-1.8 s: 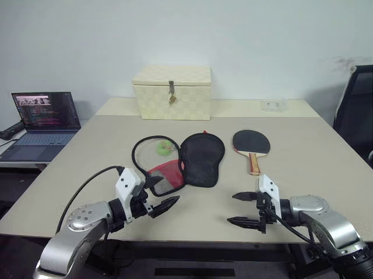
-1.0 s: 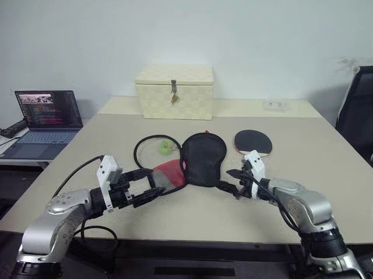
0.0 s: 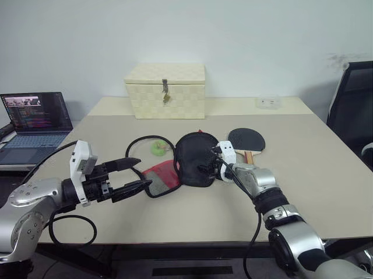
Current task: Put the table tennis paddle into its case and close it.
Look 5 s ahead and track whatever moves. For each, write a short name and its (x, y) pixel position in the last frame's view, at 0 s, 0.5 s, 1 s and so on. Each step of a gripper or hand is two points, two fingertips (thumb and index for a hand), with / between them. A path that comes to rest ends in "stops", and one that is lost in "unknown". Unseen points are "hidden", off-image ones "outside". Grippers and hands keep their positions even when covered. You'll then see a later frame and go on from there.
table tennis paddle: (247, 146) (247, 146) (248, 146) (248, 146) (248, 146) (247, 146) (246, 145) (246, 144) (247, 123) (203, 141) (202, 146)
black and red paddle case: (174, 162) (175, 159) (179, 156) (180, 156) (182, 156) (182, 156) (181, 156) (182, 156) (181, 156) (182, 156) (179, 156)
left gripper: (141, 160)/(152, 181) (144, 156)/(155, 178) (147, 152)/(158, 174) (149, 152)/(160, 174) (151, 152)/(162, 174) (152, 152)/(162, 174) (153, 152)/(163, 174) (153, 153)/(163, 174) (147, 153)/(159, 174) (145, 155)/(157, 176) (145, 155)/(156, 175)
right gripper: (210, 158)/(198, 167) (209, 155)/(203, 160) (213, 151)/(209, 154) (224, 143)/(217, 149) (236, 135)/(224, 145) (243, 143)/(234, 151) (245, 149)/(239, 154) (248, 155)/(244, 157) (251, 139)/(247, 142) (212, 156)/(208, 158) (207, 158)/(203, 159)

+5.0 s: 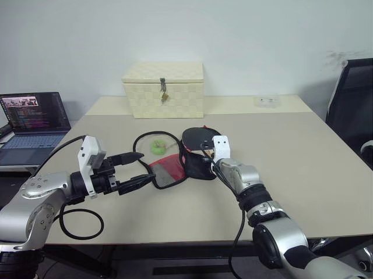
black and red paddle case: (179, 156) (179, 156) (179, 156) (180, 156) (182, 156) (182, 156) (191, 151) (202, 150) (201, 151) stops
left gripper: (145, 155)/(156, 175) (143, 155)/(155, 175) (142, 153)/(155, 174) (129, 156)/(142, 169) (125, 159)/(131, 163) (133, 162)/(135, 163) (157, 148)/(159, 150) (185, 134)/(186, 136) (171, 139)/(173, 140) (146, 144)/(147, 146) (136, 145)/(138, 146)
right gripper: (207, 158)/(203, 159) (215, 146)/(207, 151) (219, 144)/(209, 152) (218, 147)/(205, 158) (216, 149)/(204, 165) (216, 151)/(206, 169) (222, 152)/(210, 170) (229, 151)/(216, 167) (227, 149)/(213, 158) (222, 149)/(208, 154) (216, 150)/(204, 156)

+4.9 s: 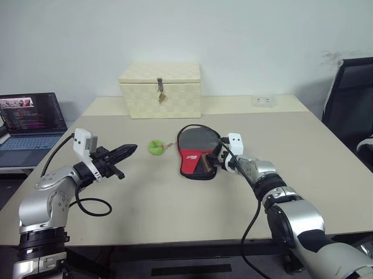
table tennis paddle: (199, 147) (197, 148) (195, 148) (197, 155) (200, 170) (207, 178) (202, 178) (197, 180) (196, 181) (195, 181) (192, 182)
black and red paddle case: (199, 151) (197, 152) (195, 152) (197, 160) (200, 177) (206, 186) (199, 186) (192, 189) (192, 192) (191, 192) (188, 192)
green zipper charm: (156, 147) (156, 147) (155, 148) (157, 148) (160, 151) (165, 155) (164, 156) (164, 156) (163, 156) (162, 156) (160, 157)
left gripper: (136, 145)/(138, 146) (137, 145)/(139, 146) (138, 145)/(140, 146) (146, 167)/(147, 169) (152, 188)/(153, 189) (153, 189)/(154, 191) (154, 187)/(155, 189) (152, 182)/(154, 184) (151, 178)/(152, 180) (150, 175)/(151, 177) (150, 175)/(151, 177)
right gripper: (218, 149)/(205, 156) (210, 153)/(202, 157) (201, 156)/(198, 159) (203, 164)/(201, 167) (206, 182)/(204, 184) (210, 193)/(208, 195) (209, 187)/(199, 193) (216, 179)/(200, 190) (214, 187)/(202, 195) (203, 199)/(197, 200) (198, 198)/(195, 199)

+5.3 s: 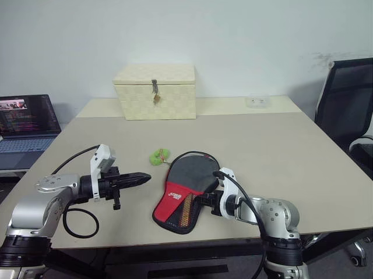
table tennis paddle: (192, 182) (196, 176) (201, 182) (202, 183) (203, 183) (204, 183) stops
black and red paddle case: (187, 192) (194, 186) (199, 192) (200, 193) (202, 194) (204, 194) stops
green zipper charm: (159, 156) (161, 157) (162, 158) (163, 159) (164, 159) (165, 159) (167, 158) (169, 158) (170, 158) (172, 158) (182, 150)
left gripper: (150, 176)/(151, 177) (152, 176)/(153, 178) (154, 179)/(155, 181) (154, 180)/(156, 181) (154, 180)/(156, 181) (157, 178)/(158, 180) (158, 168)/(161, 171) (160, 156)/(167, 160) (169, 159)/(176, 163) (171, 160)/(174, 162) (180, 151)/(181, 153)
right gripper: (197, 198)/(195, 199) (208, 188)/(205, 190) (212, 195)/(210, 197) (214, 196)/(212, 199) (216, 197)/(214, 199) (226, 180)/(214, 193) (213, 171)/(199, 182) (206, 174)/(190, 186) (204, 175)/(188, 186) (202, 171)/(187, 181) (204, 177)/(191, 188)

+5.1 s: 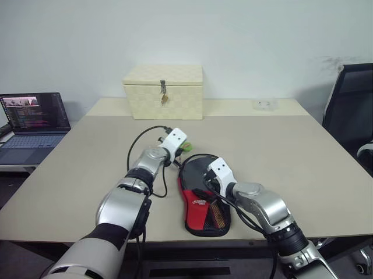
table tennis paddle: (207, 183) (210, 184) (212, 186) (214, 187) (213, 186) (208, 185) (207, 184) (211, 185) (203, 188) (193, 192) (188, 193)
black and red paddle case: (206, 194) (208, 195) (211, 196) (213, 196) (211, 196) (205, 196) (205, 196) (208, 197) (200, 201) (190, 205) (187, 207)
green zipper charm: (184, 147) hidden hidden (234, 150) (241, 155) hidden (223, 150) (227, 151) (220, 151) (210, 154) (204, 156)
white handheld controller: hidden hidden (9, 101) (9, 113) (5, 124) hidden hidden hidden hidden hidden hidden
left gripper: (182, 148)/(184, 150) (200, 147)/(202, 149) (217, 148)/(218, 150) (231, 150)/(233, 152) (237, 152)/(239, 155) (216, 141)/(223, 149) (169, 141)/(177, 151) (154, 152)/(162, 162) (155, 151)/(164, 161) (158, 152)/(167, 163) (160, 151)/(169, 162)
right gripper: (205, 179)/(192, 190) (207, 187)/(194, 199) (209, 194)/(196, 206) (210, 195)/(198, 207) (209, 195)/(197, 207) (206, 189)/(193, 201) (219, 167)/(204, 179) (231, 162)/(219, 166) (219, 167)/(215, 169) (206, 168)/(203, 170) (200, 169)/(196, 170)
human hand: outside outside (6, 94)/(20, 96) (3, 109)/(24, 107) (2, 115)/(26, 116) outside outside outside outside outside outside

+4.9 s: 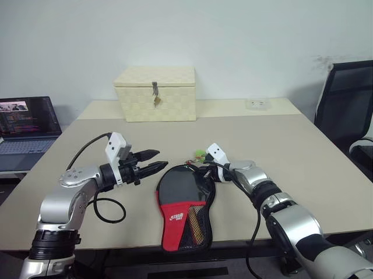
table tennis paddle: (187, 194) (192, 192) (192, 193) (191, 193) (189, 194) (189, 193) (192, 191) (195, 190) (197, 189) stops
black and red paddle case: (186, 208) (190, 206) (190, 206) (190, 206) (188, 206) (188, 206) (191, 205) (193, 203) (196, 202) stops
green zipper charm: (203, 156) (207, 156) (207, 156) (207, 156) (205, 157) (205, 157) (207, 156) (209, 156) stops
left gripper: (160, 151)/(168, 162) (158, 151)/(167, 162) (146, 153)/(155, 163) (140, 158)/(148, 167) (143, 158)/(151, 168) (148, 157)/(155, 167) (155, 158)/(162, 169) (167, 160)/(174, 172) (179, 163)/(186, 175) (193, 172)/(198, 188) (198, 175)/(203, 195)
right gripper: (198, 169)/(195, 170) (205, 167)/(200, 170) (210, 163)/(201, 170) (213, 167)/(205, 171) (208, 169)/(205, 171) (207, 168)/(204, 170) (210, 166)/(206, 169) (215, 162)/(208, 167) (220, 158)/(210, 164) (232, 150)/(221, 157) (234, 144)/(224, 156)

